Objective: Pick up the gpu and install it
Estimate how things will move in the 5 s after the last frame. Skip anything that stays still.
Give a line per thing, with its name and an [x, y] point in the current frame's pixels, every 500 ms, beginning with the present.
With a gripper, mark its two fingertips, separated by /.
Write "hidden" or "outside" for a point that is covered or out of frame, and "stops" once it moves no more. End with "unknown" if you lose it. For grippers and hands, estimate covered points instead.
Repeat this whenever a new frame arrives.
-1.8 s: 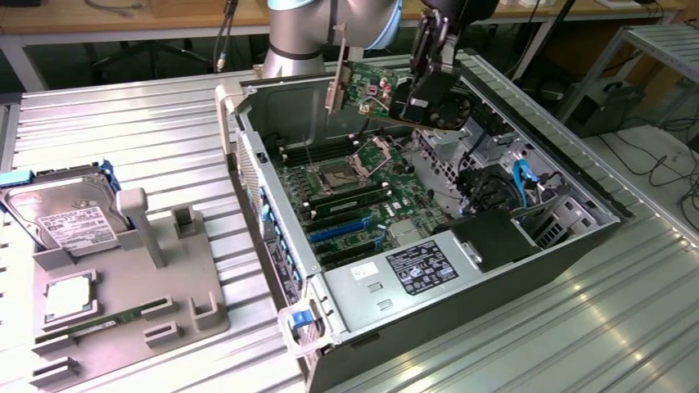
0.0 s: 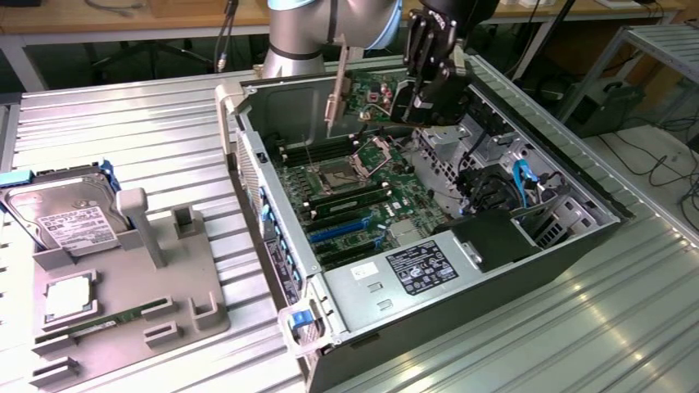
green graphics card with fan: [401, 98] [401, 101] [401, 103] [401, 105] [401, 108] [401, 112] [400, 116] [398, 121] [397, 126] [395, 130] [394, 134]
gripper: [408, 110]/[412, 120] [407, 112]/[413, 121] [407, 113]/[414, 122] [406, 113]/[414, 123] [407, 115]/[414, 124] [406, 118]/[414, 128] [405, 122]/[413, 131] [404, 127]/[412, 136] [402, 131]/[410, 140] [401, 135]/[409, 145] [399, 140]/[407, 149]

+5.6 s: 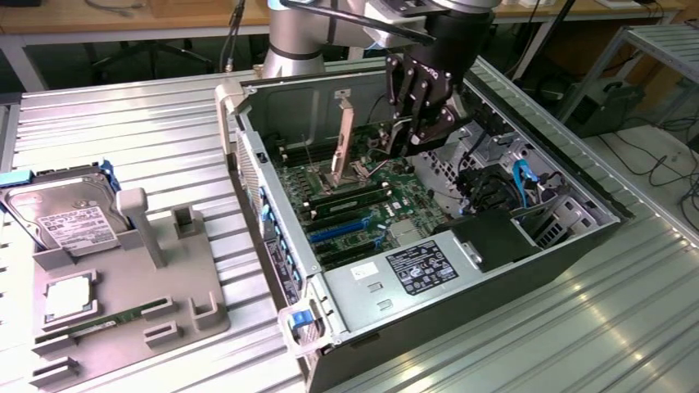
green graphics card with fan: [392, 139] [389, 143] [384, 148] [374, 153] [369, 157] [366, 162] [363, 166] [360, 171] [358, 176] [356, 181] [355, 187]
gripper: [400, 145]/[407, 154] [397, 149]/[405, 158] [395, 153]/[402, 162] [385, 158]/[391, 167] [377, 162]/[383, 171] [376, 165]/[382, 174] [373, 169]/[379, 178] [370, 172]/[376, 181] [366, 178]/[372, 187] [366, 185]/[372, 195] [364, 190]/[369, 199]

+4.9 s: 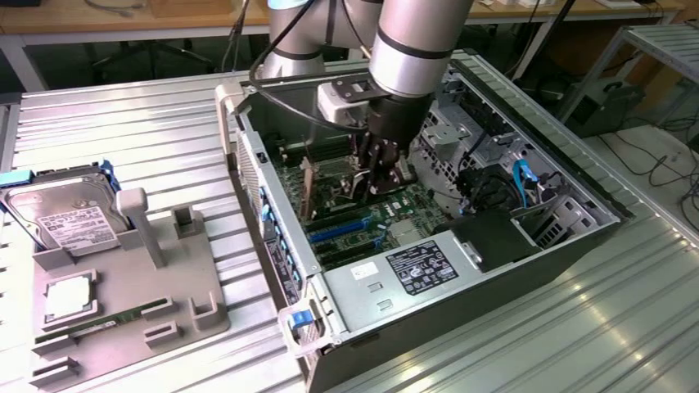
green graphics card with fan: [355, 186] [352, 190] [349, 195] [347, 201] [344, 206] [342, 209] [342, 211] [341, 212] stops
gripper: [364, 189]/[370, 199] [360, 192]/[365, 202] [358, 196]/[364, 206] [356, 201]/[361, 211] [352, 206]/[357, 215] [351, 208]/[356, 218] [350, 210]/[355, 219] [350, 212]/[355, 221] [348, 214]/[353, 223] stops

